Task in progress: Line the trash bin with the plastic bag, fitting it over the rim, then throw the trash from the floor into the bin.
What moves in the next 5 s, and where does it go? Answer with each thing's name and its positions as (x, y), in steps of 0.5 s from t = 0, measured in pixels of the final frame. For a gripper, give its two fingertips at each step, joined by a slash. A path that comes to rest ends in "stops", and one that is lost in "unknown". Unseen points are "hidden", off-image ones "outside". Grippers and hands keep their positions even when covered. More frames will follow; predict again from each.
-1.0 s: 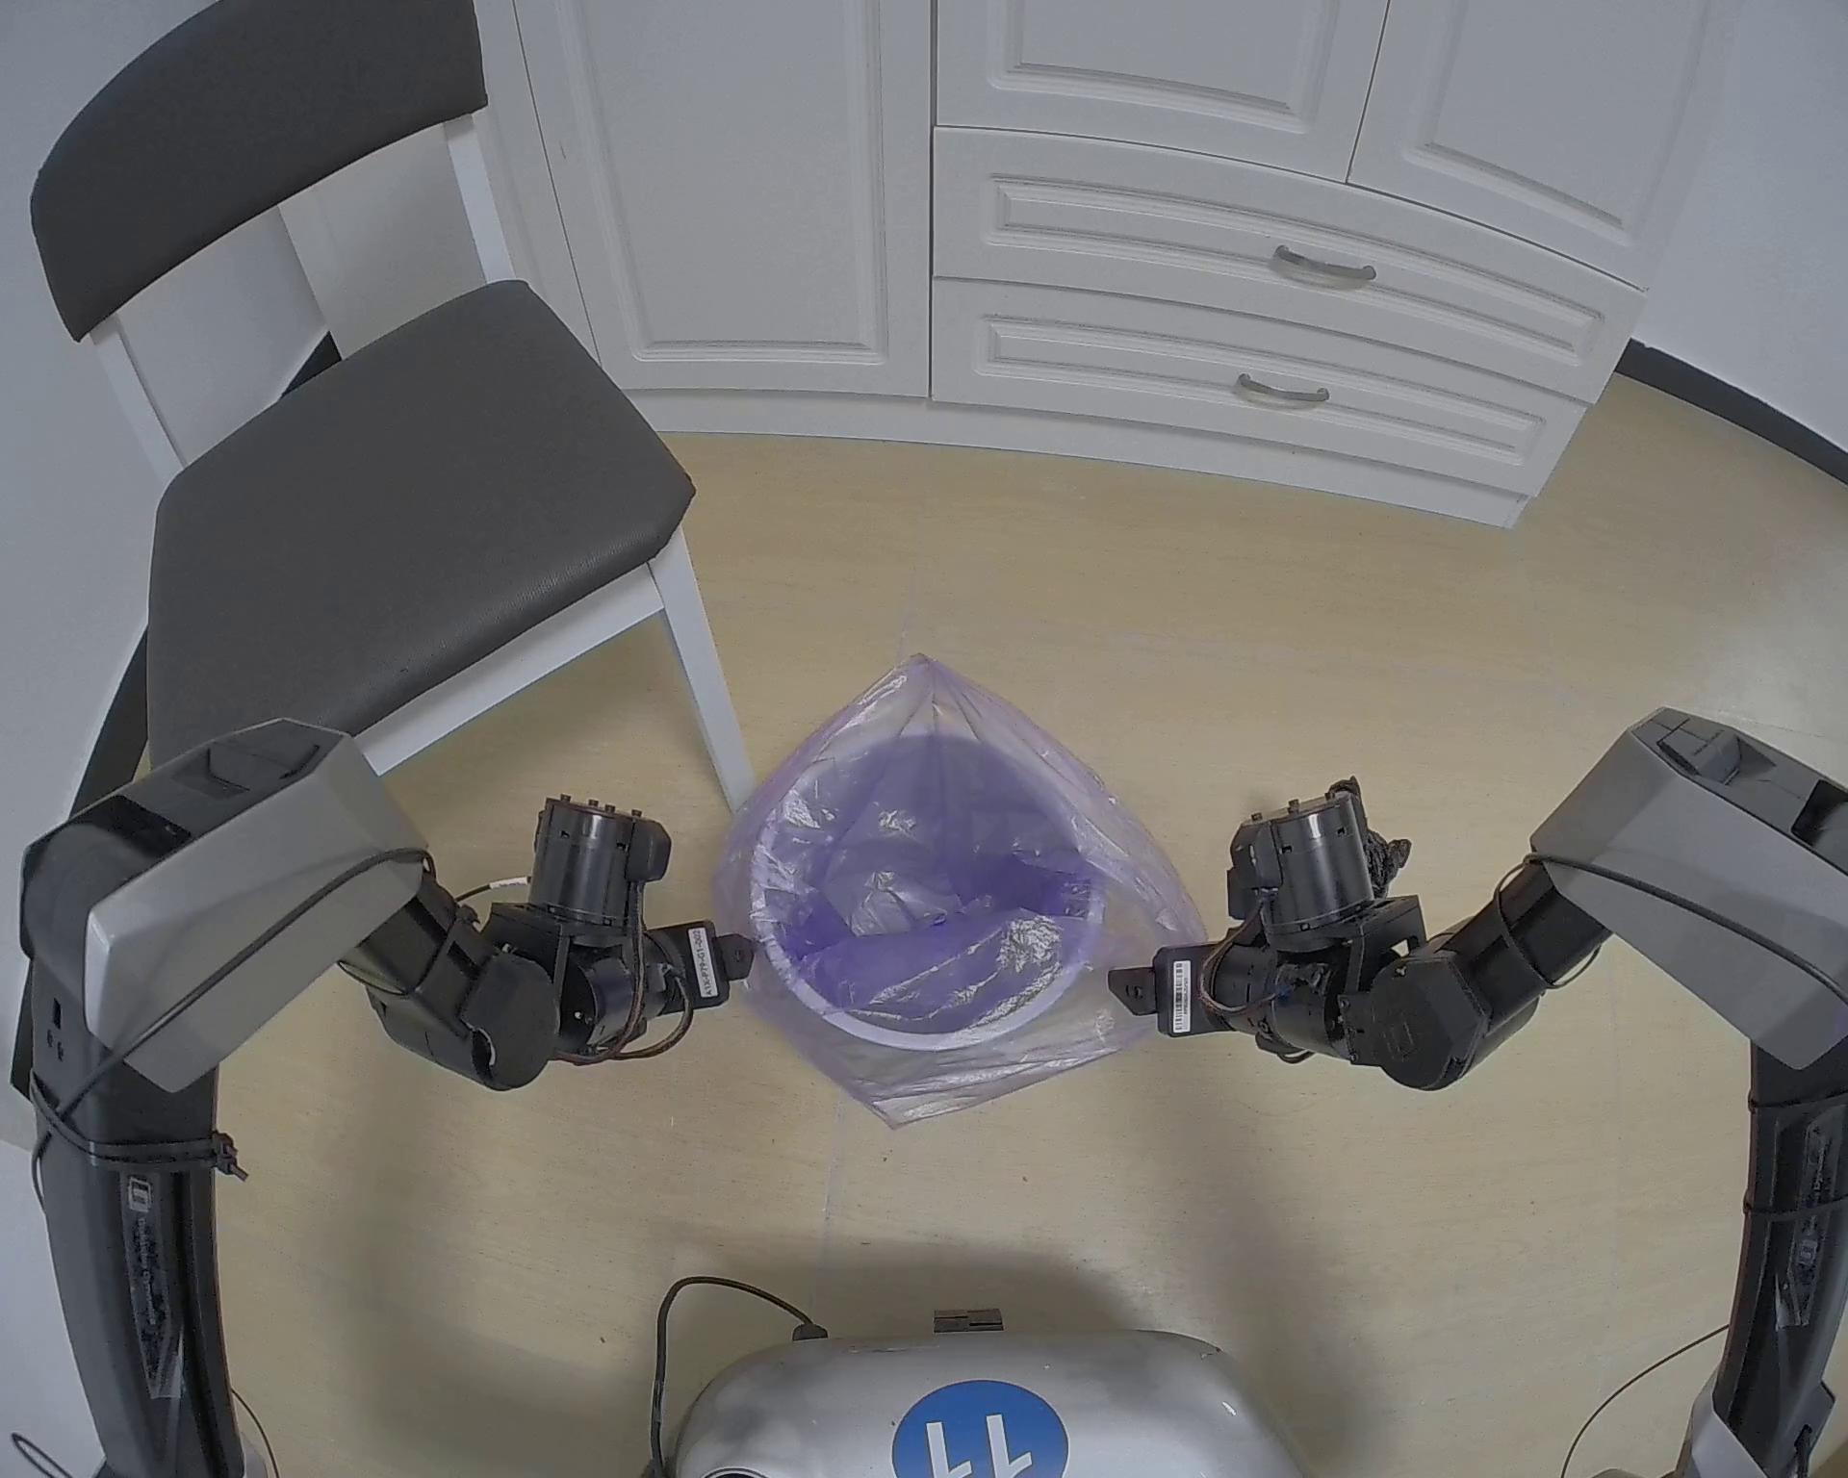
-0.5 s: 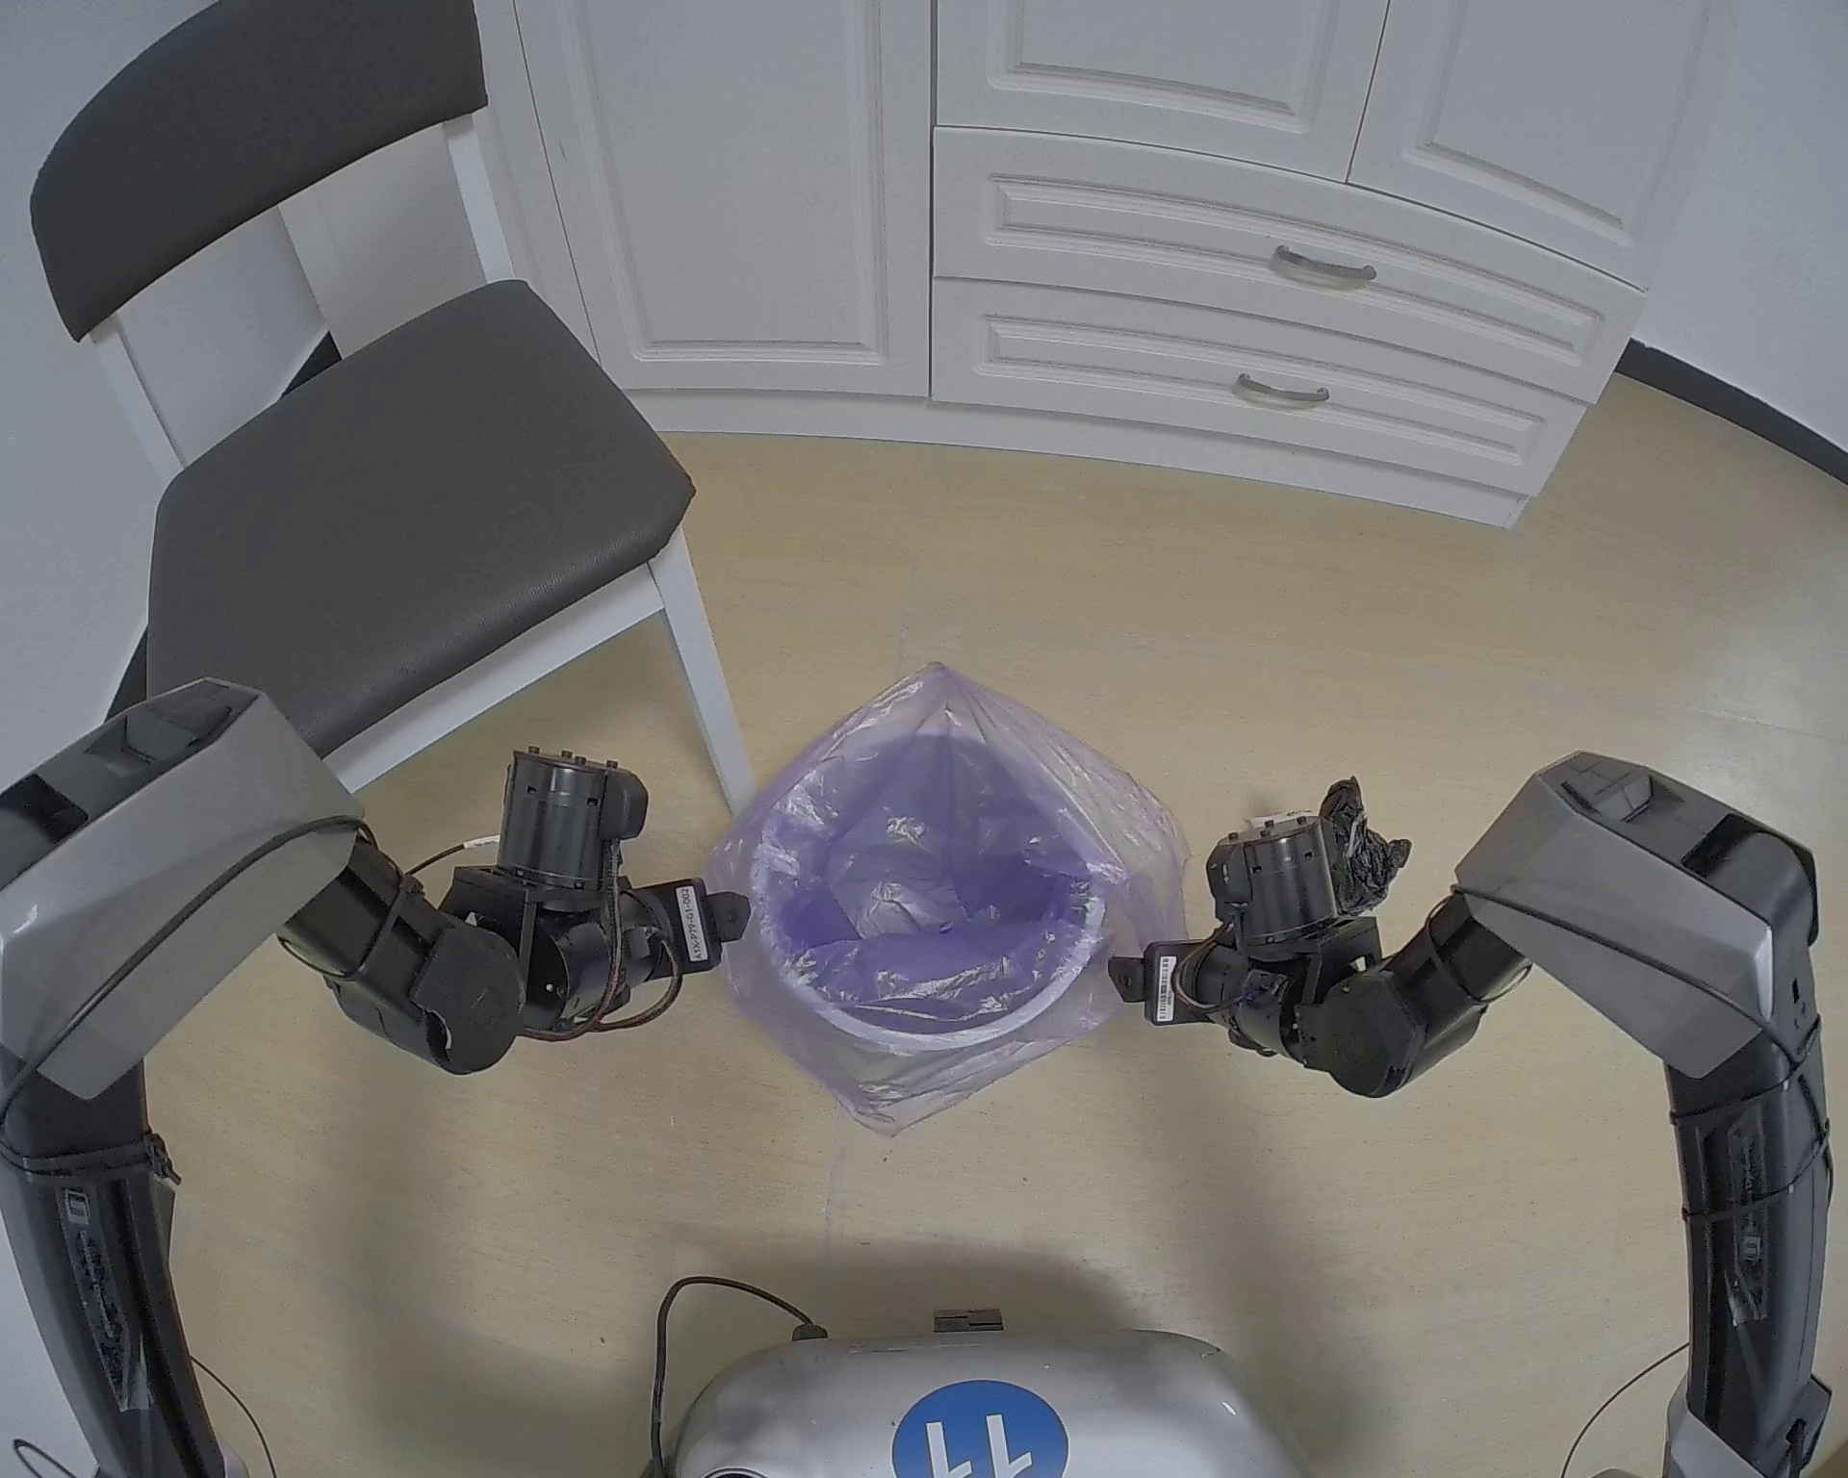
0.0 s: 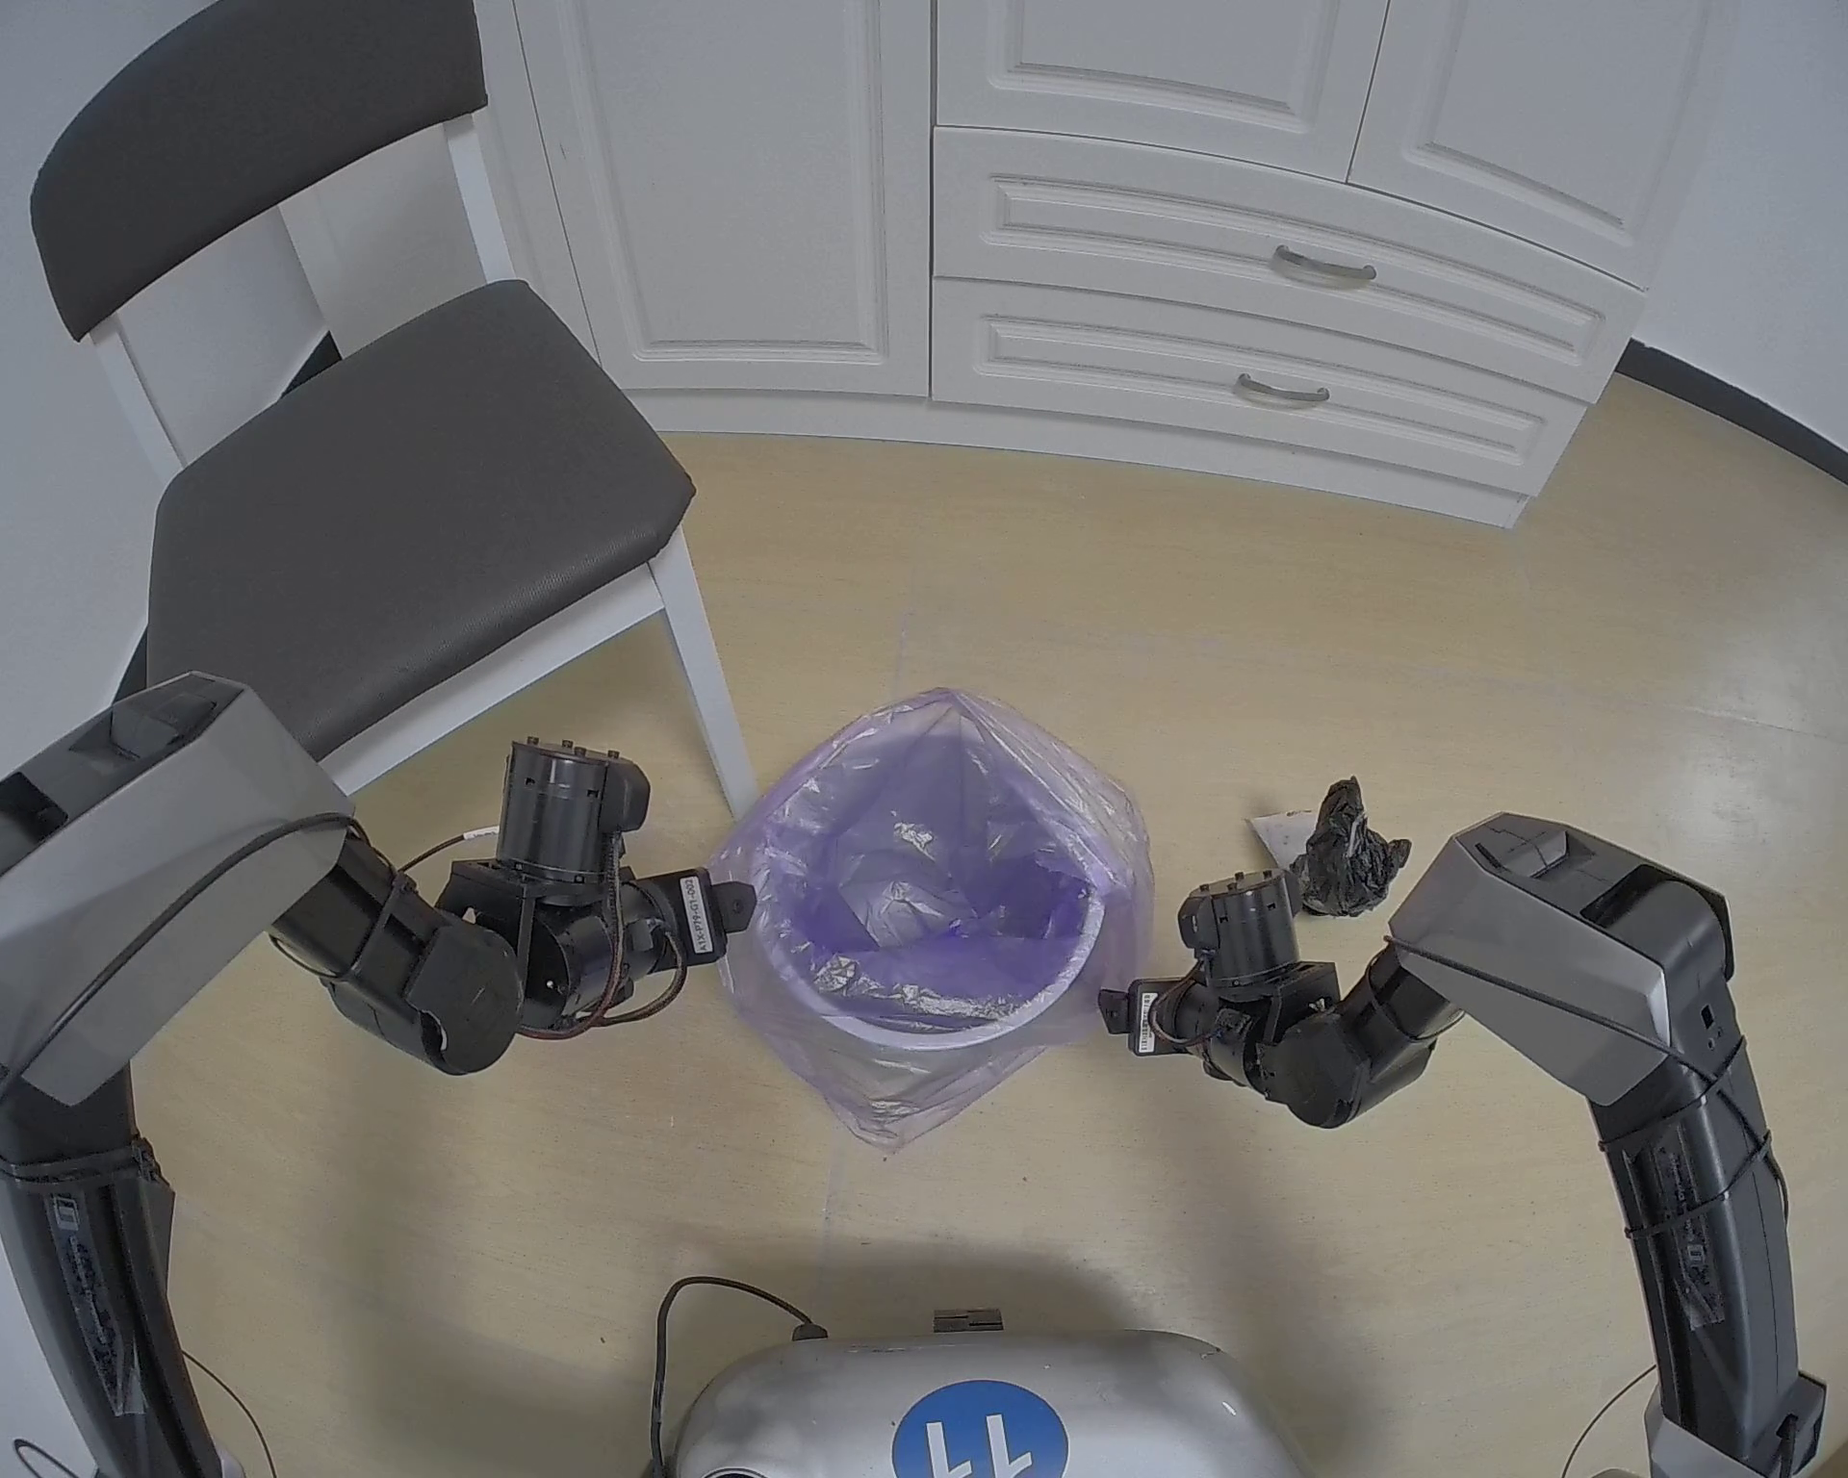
robot's left gripper: (610, 921)/(741, 897) (613, 909)/(746, 886) (643, 873)/(780, 855) (672, 837)/(807, 838) (665, 812)/(794, 804) (662, 774)/(785, 747) (667, 746)/(782, 704) (681, 761)/(792, 721) (669, 771)/(778, 731) (665, 807)/(773, 770) (659, 846)/(766, 812)
robot's right gripper: (1111, 996)/(1225, 989) (1149, 983)/(1269, 960) (1106, 876)/(1243, 845) (1035, 840)/(1173, 826) (1056, 823)/(1185, 819) (1076, 746)/(1200, 762) (1093, 709)/(1208, 739) (1097, 731)/(1205, 764) (1092, 758)/(1199, 789) (1089, 791)/(1195, 818) (1089, 806)/(1195, 832)

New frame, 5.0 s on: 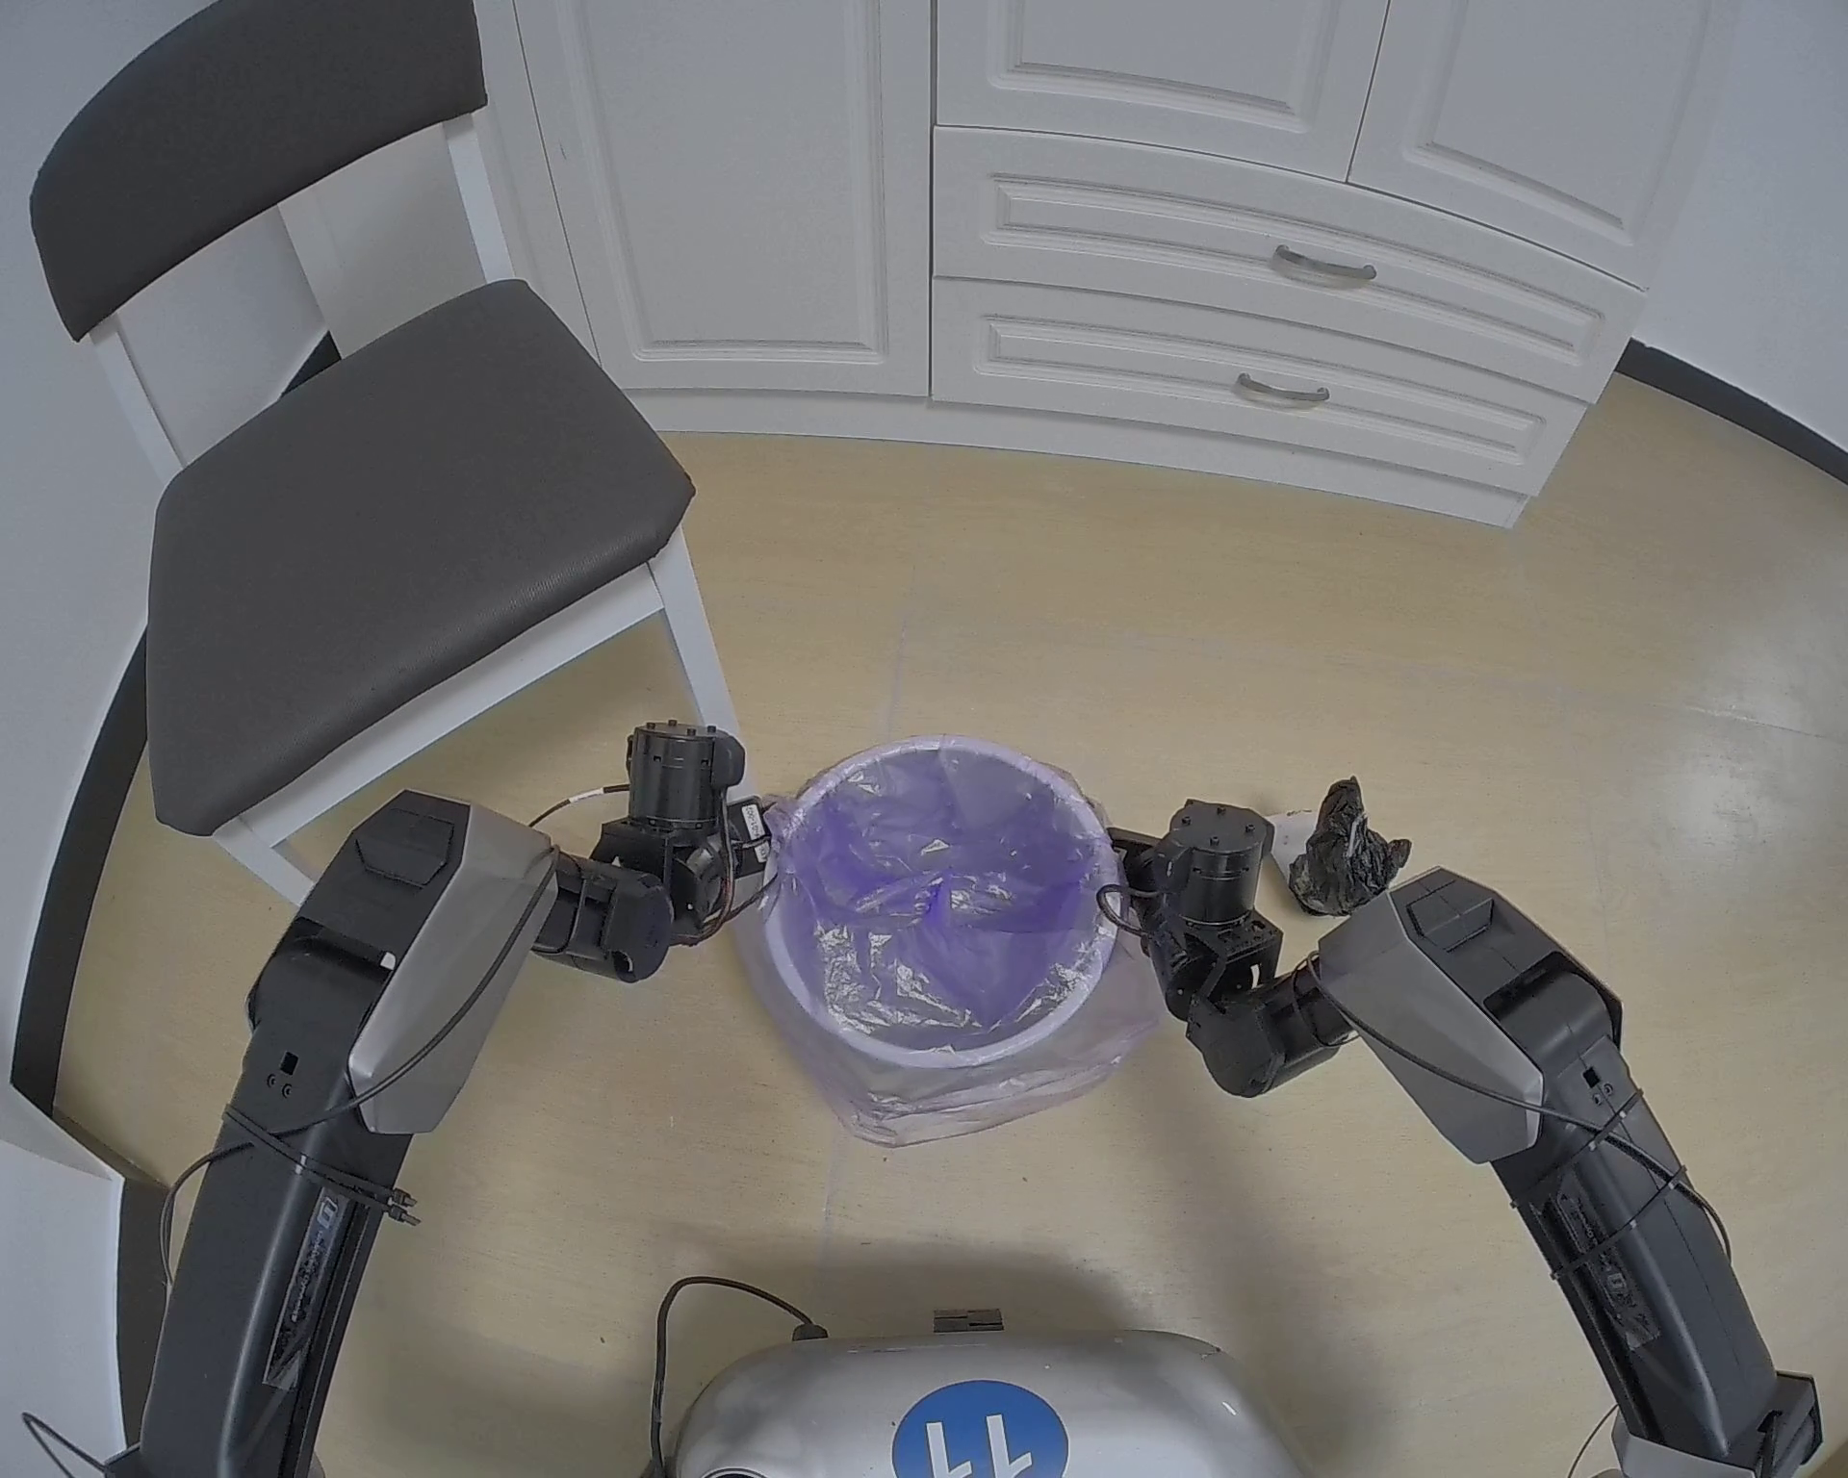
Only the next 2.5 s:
robot's left gripper: (659, 846)/(766, 812) (610, 846)/(729, 828) (585, 850)/(713, 866) (601, 867)/(710, 931) (653, 942)/(757, 1011) (672, 964)/(783, 1002)
robot's right gripper: (1089, 806)/(1195, 832) (1112, 795)/(1226, 813) (1134, 809)/(1255, 813) (1153, 894)/(1272, 870) (1132, 945)/(1248, 917) (1118, 962)/(1231, 936)

